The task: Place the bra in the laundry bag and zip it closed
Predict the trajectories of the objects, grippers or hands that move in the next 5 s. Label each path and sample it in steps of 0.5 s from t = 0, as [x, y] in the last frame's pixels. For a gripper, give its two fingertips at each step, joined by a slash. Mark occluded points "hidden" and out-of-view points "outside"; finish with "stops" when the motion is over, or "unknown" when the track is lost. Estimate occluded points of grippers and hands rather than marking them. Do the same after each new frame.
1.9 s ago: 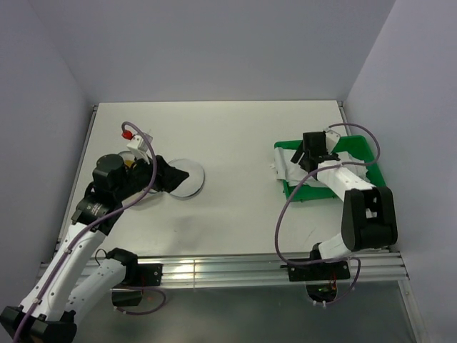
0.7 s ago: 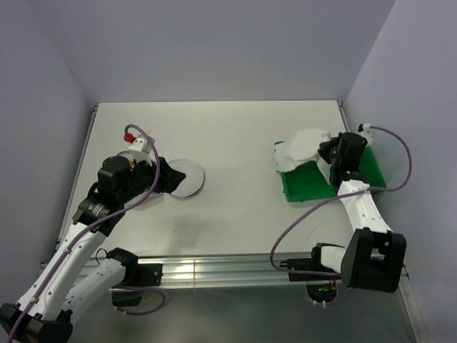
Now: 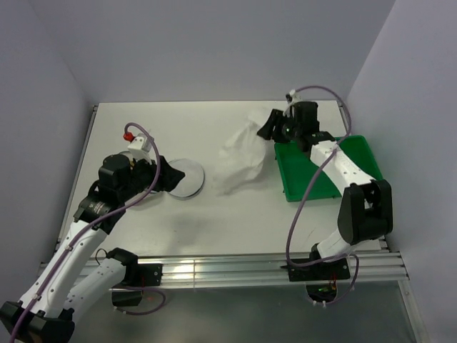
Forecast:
white bra: [244, 154] [252, 170] [252, 170] [252, 170] [252, 170] [251, 169] [248, 164] [238, 149] [235, 148] [240, 149] [248, 134]
robot's left gripper: [169, 170]/[184, 173] [180, 171]/[193, 172] [211, 149]/[222, 146] [228, 138]/[239, 137] [239, 137]/[248, 136] [248, 139]/[249, 138] [245, 132]/[245, 132] [240, 111]/[240, 111] [246, 114]/[246, 114] [239, 117]/[242, 121] [209, 135]/[223, 149]
robot's right gripper: [258, 132]/[268, 134] [269, 155]/[276, 156] [273, 165]/[273, 165] [266, 166]/[266, 166] [265, 167]/[265, 167] [265, 167]/[265, 167] [259, 165]/[274, 169] [262, 147]/[279, 152] [263, 130]/[272, 127] [257, 125]/[257, 125] [264, 111]/[264, 111]

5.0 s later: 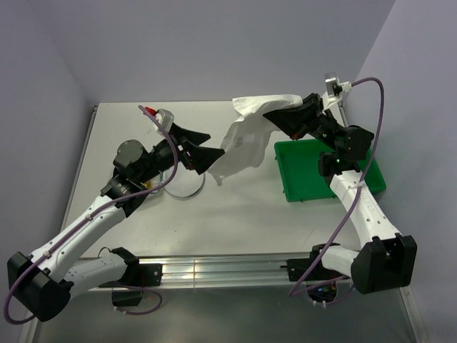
white bra: [249, 133] [246, 139] [244, 142] [224, 135] [220, 153] [222, 162] [226, 166] [228, 169] [228, 174] [229, 174] [226, 177]
robot's left gripper: [209, 136]/[223, 149] [230, 151]/[237, 159] [233, 134]/[233, 134] [218, 117]/[218, 117] [215, 134]/[215, 134] [220, 140]/[220, 140] [193, 143]/[206, 147] [197, 145]/[206, 153] [217, 155]/[218, 156] [220, 158]/[220, 158] [219, 155]/[220, 156]
robot's right gripper: [264, 111]/[264, 111] [258, 114]/[258, 114] [258, 125]/[258, 119] [256, 159]/[262, 141] [244, 139]/[254, 132] [238, 140]/[238, 139] [243, 139]/[243, 139] [242, 144]/[242, 144] [237, 148]/[237, 148] [237, 169]/[238, 153] [229, 170]/[229, 170]

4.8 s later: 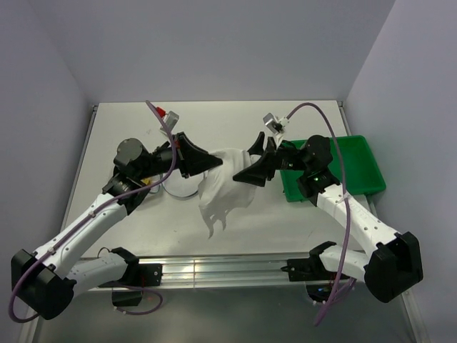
white bra: [227, 184] [225, 164] [233, 163] [234, 168] [236, 160] [216, 140] [188, 159] [182, 174] [180, 179] [187, 169] [208, 177]
round white mesh laundry bag: [156, 179] [156, 179] [156, 179] [161, 178] [179, 174] [195, 178] [194, 179] [193, 181] [196, 185] [200, 174] [217, 174]
yellow garment: [138, 176] [138, 176] [141, 176] [146, 175] [170, 174] [183, 176] [179, 180] hidden hidden hidden hidden
robot's left gripper: [221, 159]/[221, 159] [177, 137]/[195, 138] [110, 176]/[129, 168] [123, 173]/[126, 172] [171, 166]/[171, 166] [175, 177]/[175, 177] [170, 179]/[170, 179] [170, 172]/[170, 172] [182, 170]/[182, 170] [190, 177]/[190, 177] [204, 183]/[204, 183]
robot's right gripper: [233, 177]/[231, 164] [227, 161]/[227, 160] [235, 159]/[236, 159] [236, 162]/[236, 162] [243, 154]/[243, 154] [216, 134]/[216, 134] [190, 151]/[191, 151] [178, 172]/[179, 172] [176, 177]/[176, 177] [186, 164]/[186, 164] [212, 150]/[213, 150]

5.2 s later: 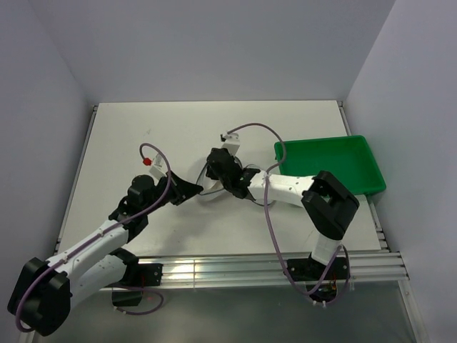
white bra: [214, 182] [194, 179] [191, 178] [190, 177] [193, 175] [198, 175] [204, 178] [201, 174] [200, 173] [202, 168] [210, 167]
round white mesh laundry bag: [230, 180] [213, 181] [211, 181] [210, 180] [215, 173] [213, 170] [205, 172] [201, 169] [201, 167] [203, 162] [210, 161]
yellow garment: hidden [206, 172] [202, 172] [201, 172] [204, 170] [209, 170] [215, 174] [211, 171] [210, 168] [209, 164] hidden
robot's left gripper: [202, 188]/[202, 188] [179, 182]/[179, 182] [174, 181]/[174, 181] [175, 180]/[175, 180] [178, 179]/[178, 179] [190, 176]/[190, 176] [191, 173]/[191, 173] [187, 169]/[187, 169] [187, 168]/[187, 168] [185, 167]/[185, 167] [189, 158]/[189, 158]
robot's right gripper: [208, 164]/[215, 165] [192, 164]/[214, 160] [244, 188]/[257, 190] [252, 194]/[256, 196] [265, 172]/[265, 172] [232, 142]/[232, 142] [203, 159]/[219, 154] [225, 159]/[240, 164] [215, 155]/[225, 163] [219, 148]/[223, 151] [223, 158]/[224, 159]

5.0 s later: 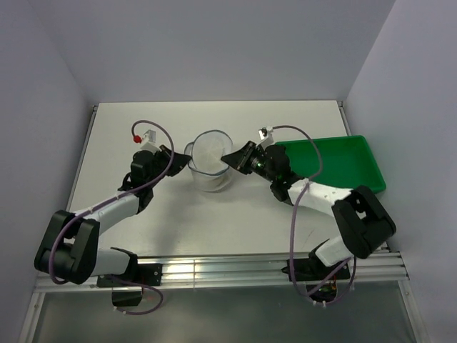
white bra: [211, 166] [216, 171] [218, 171] [225, 172] [228, 172] [228, 172] [228, 171] [228, 170] [228, 170] [227, 171] [225, 174]
round white mesh laundry bag: [211, 161] [216, 166] [218, 167] [227, 168] [231, 168] [230, 169] [228, 168] [228, 168] [228, 168] [227, 169] [225, 171]
robot's left gripper: [190, 157]/[190, 157] [187, 162]/[197, 159] [211, 184]/[225, 183] [217, 179]/[223, 178] [219, 178]/[219, 178] [220, 187]/[227, 187] [227, 196]/[237, 197] [228, 191]/[237, 191] [231, 186]/[235, 186] [227, 185]/[231, 185] [219, 184]/[224, 185]
robot's right gripper: [222, 158]/[223, 159] [223, 160]/[224, 161] [223, 163]/[224, 164] [226, 169]/[236, 174] [235, 175]/[244, 180] [236, 177]/[239, 179] [235, 175]/[236, 176] [234, 174]/[235, 175] [234, 175]/[235, 175] [233, 174]/[234, 175] [231, 173]/[231, 173]

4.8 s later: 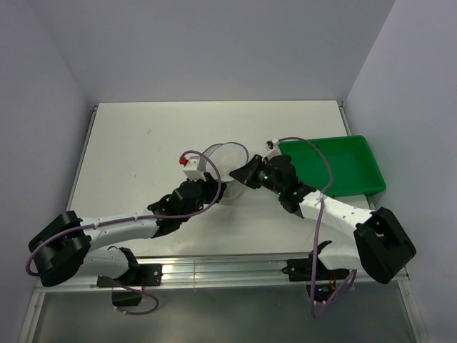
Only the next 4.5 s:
robot's left gripper: [220, 183]/[225, 184] [223, 187]/[228, 188] [222, 188]/[226, 189] [218, 188]/[218, 188] [219, 192]/[228, 195] [225, 188]/[231, 190] [224, 185]/[224, 185] [203, 182]/[203, 182] [215, 185]/[215, 185] [224, 190]/[224, 190]
robot's right gripper: [231, 173]/[232, 174] [231, 174]/[232, 174] [231, 175]/[232, 175] [234, 173]/[234, 173] [234, 173]/[235, 173] [232, 173]/[233, 174] [232, 173]/[233, 174] [233, 168]/[234, 168] [227, 164]/[244, 167] [234, 177]/[241, 180]

